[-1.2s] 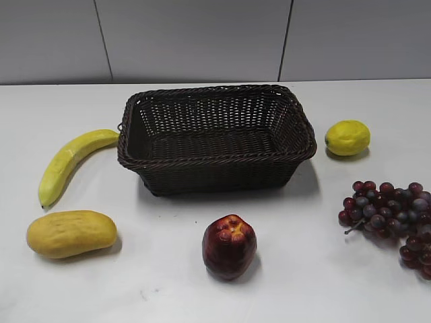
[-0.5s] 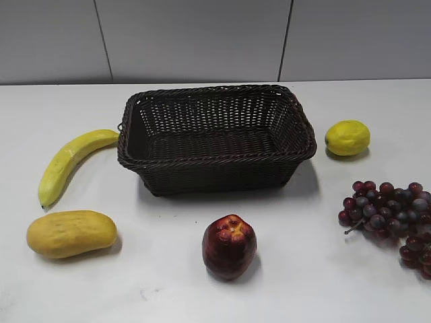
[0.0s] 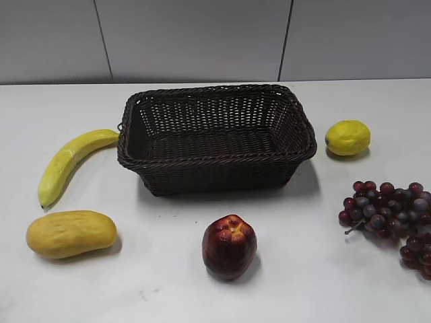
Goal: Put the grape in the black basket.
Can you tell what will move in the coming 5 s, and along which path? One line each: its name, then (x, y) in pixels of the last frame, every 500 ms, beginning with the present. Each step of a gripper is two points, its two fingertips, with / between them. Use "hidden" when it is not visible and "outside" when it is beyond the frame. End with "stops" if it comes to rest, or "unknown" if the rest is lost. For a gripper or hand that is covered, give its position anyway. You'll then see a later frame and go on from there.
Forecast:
bunch of dark purple grapes: (395, 219) (395, 219) (395, 219) (394, 219) (418, 171) (363, 127) (282, 90) (236, 99) (233, 126) (251, 121) (259, 118)
robot's right gripper: outside (426, 217)/outside (408, 233)/outside (423, 233)/outside outside outside outside (228, 85)/(238, 82) (221, 110)/(242, 105) (246, 80)/(276, 71) (324, 59)/(357, 57)

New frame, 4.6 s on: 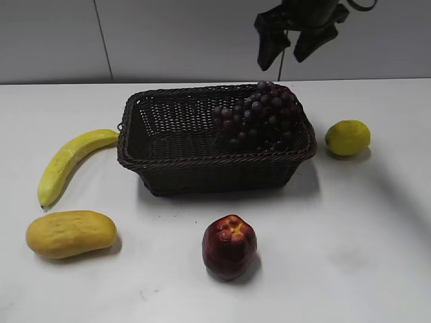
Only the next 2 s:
robot's right gripper: (266, 63)/(297, 57) (351, 55)/(385, 54) (429, 72)/outside outside outside

